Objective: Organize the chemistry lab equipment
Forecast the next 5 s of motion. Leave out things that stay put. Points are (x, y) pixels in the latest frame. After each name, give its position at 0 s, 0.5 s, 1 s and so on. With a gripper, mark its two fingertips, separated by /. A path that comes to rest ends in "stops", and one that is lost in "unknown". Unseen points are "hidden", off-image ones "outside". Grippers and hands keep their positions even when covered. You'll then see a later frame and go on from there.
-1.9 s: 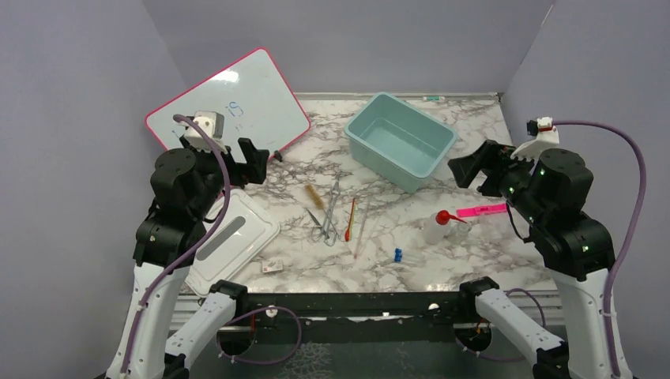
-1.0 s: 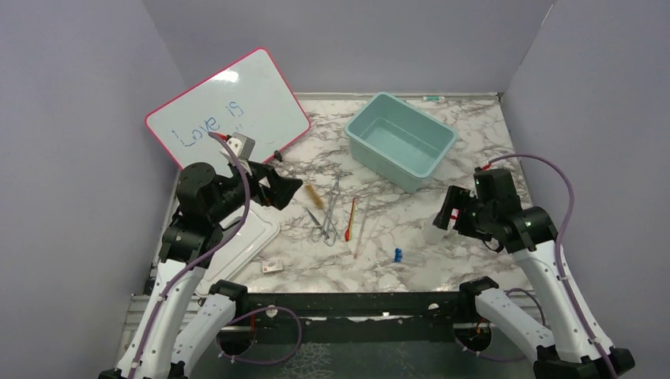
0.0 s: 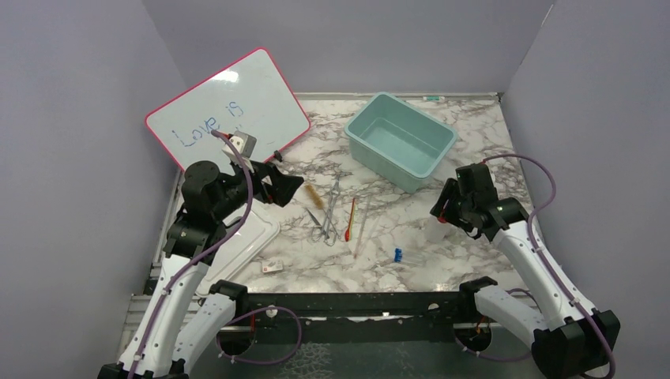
wash bottle with red cap: (438, 226) (438, 226) (441, 216) (428, 161) (409, 128) (388, 127) (382, 124) stops
robot's left gripper: (277, 166)/(303, 177) (276, 167)/(301, 177) (276, 168)/(301, 177) (276, 170)/(301, 178) (283, 167)/(308, 171) (289, 160)/(313, 158) (295, 145)/(318, 140) (294, 124)/(319, 123) (304, 130)/(331, 138) (306, 137)/(333, 145) (310, 139)/(337, 148)
robot's right gripper: (434, 211)/(451, 220) (436, 210)/(451, 215) (445, 198)/(455, 202) (456, 141)/(467, 145) (405, 118)/(415, 120) (384, 114)/(392, 115) (379, 114)/(389, 114) (376, 105)/(395, 106) (397, 104)/(420, 108) (384, 131)/(404, 134) (435, 143)/(463, 152)

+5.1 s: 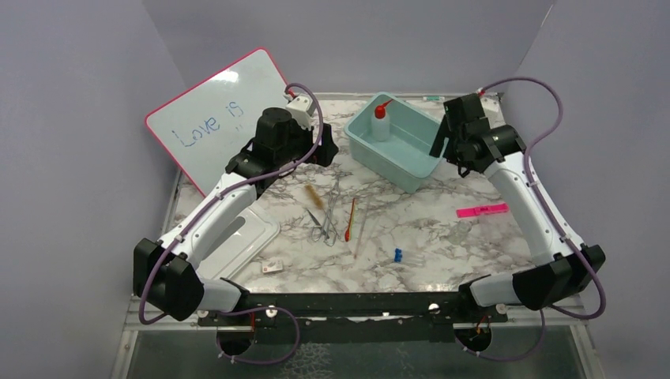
clear glass flask: (457, 232) (457, 232) (457, 232) (457, 226) (457, 177) (422, 149) (400, 148) (394, 142) stops
robot's right gripper: (441, 152)/(470, 162) (459, 208)/(485, 227) (451, 224)/(469, 241) (453, 225)/(464, 236) (464, 175)/(478, 185) (416, 143)/(430, 147) (392, 145)/(405, 147) (389, 142)/(403, 143) (388, 138)/(408, 140) (388, 121)/(407, 123) (374, 115)/(394, 116)

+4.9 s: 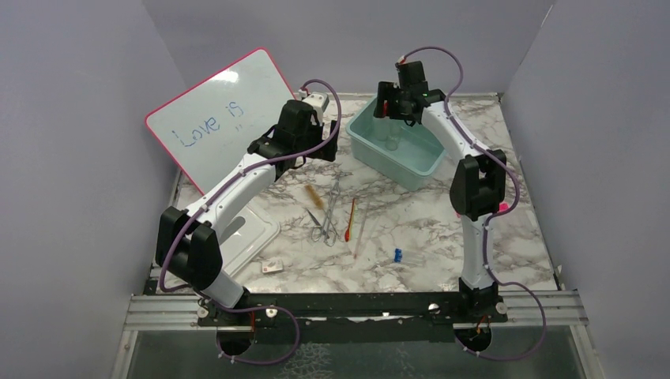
robot's left gripper: (308, 140)/(336, 148) (308, 141)/(336, 148) (308, 142)/(336, 149) (308, 142)/(336, 149) (309, 145)/(337, 151) (311, 163)/(337, 168) (313, 171)/(339, 176) (312, 168)/(337, 174) (311, 175)/(335, 181) (309, 179)/(332, 183) (305, 176)/(328, 178)
robot's right gripper: (375, 115)/(395, 116) (370, 119)/(388, 118) (369, 118)/(384, 118) (368, 111)/(388, 112) (391, 99)/(412, 101) (420, 167)/(441, 174) (440, 203)/(461, 215) (458, 199)/(471, 215) (423, 209)/(439, 222) (374, 221)/(391, 225) (367, 227)/(375, 228)

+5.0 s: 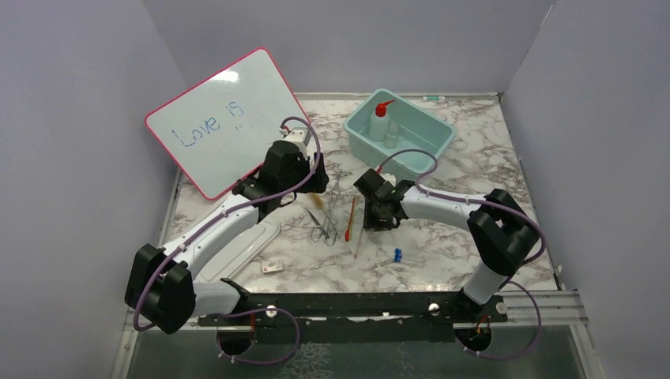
metal crucible tongs: (329, 217) (329, 217) (329, 217) (329, 217) (329, 217) (329, 217) (329, 217) (329, 217) (329, 217) (325, 217) (330, 203)
robot's left gripper: (305, 176)/(328, 178) (304, 174)/(327, 177) (300, 168)/(324, 169) (302, 163)/(327, 163) (306, 153)/(330, 154) (309, 159)/(333, 160) (321, 171)/(337, 173) (335, 177)/(343, 179) (341, 178)/(344, 179) (341, 179)/(341, 179) (337, 148)/(337, 148)
robot's right gripper: (367, 227)/(375, 228) (371, 229)/(371, 229) (373, 159)/(373, 159) (401, 108)/(401, 108) (381, 133)/(381, 133) (382, 143)/(383, 142) (383, 125)/(388, 121) (370, 150)/(376, 148) (369, 165)/(374, 164) (369, 173)/(375, 171) (349, 179)/(360, 178)

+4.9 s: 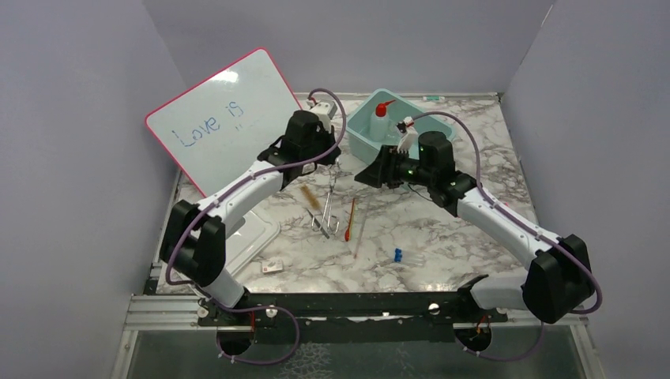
metal crucible tongs: (329, 204) (334, 199) (334, 195) (346, 180) (379, 145) (421, 119) (408, 142) (402, 149) (404, 152) stops
robot's left gripper: (340, 152)/(340, 152) (335, 141)/(335, 141) (334, 137)/(334, 137) (309, 116)/(336, 117) (281, 95)/(314, 97) (291, 107)/(323, 109) (308, 128)/(336, 130) (310, 145)/(337, 147) (310, 149)/(337, 152) (309, 150)/(336, 153) (289, 158)/(316, 156)
robot's right gripper: (356, 178)/(366, 177) (325, 178)/(333, 178) (320, 173)/(320, 173) (326, 164)/(326, 164) (369, 127)/(369, 127) (408, 102)/(408, 102) (394, 124)/(394, 124) (385, 146)/(386, 146) (378, 152)/(380, 150) (376, 149)/(381, 146) (357, 136)/(368, 130)

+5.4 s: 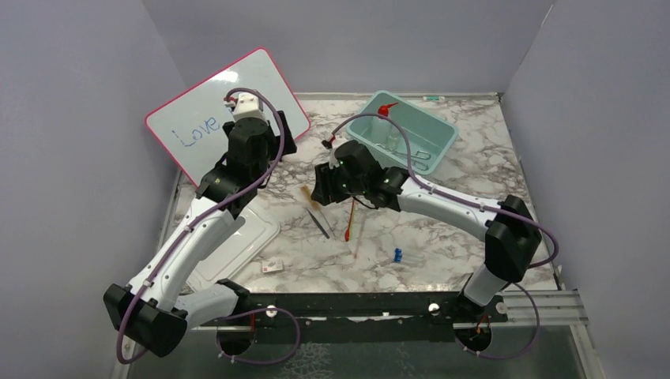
tan test tube brush: (315, 204) (315, 204) (315, 204) (315, 204) (320, 180) (351, 141) (390, 118) (387, 137) (385, 144) hidden hidden
robot's left gripper: (258, 137)/(288, 131) (252, 135)/(284, 130) (254, 139)/(286, 133) (256, 140)/(287, 135) (256, 139)/(288, 134) (259, 131)/(291, 127) (274, 133)/(304, 130) (282, 142)/(310, 137) (279, 144)/(306, 138) (279, 161)/(305, 154) (252, 165)/(278, 154)
robot's right gripper: (313, 195)/(325, 190) (313, 210)/(325, 207) (312, 215)/(321, 212) (317, 212)/(322, 210) (322, 209)/(322, 209) (360, 133)/(360, 133) (398, 125)/(398, 125) (392, 145)/(392, 145) (389, 150)/(392, 148) (385, 133)/(392, 129) (323, 198)/(335, 190)

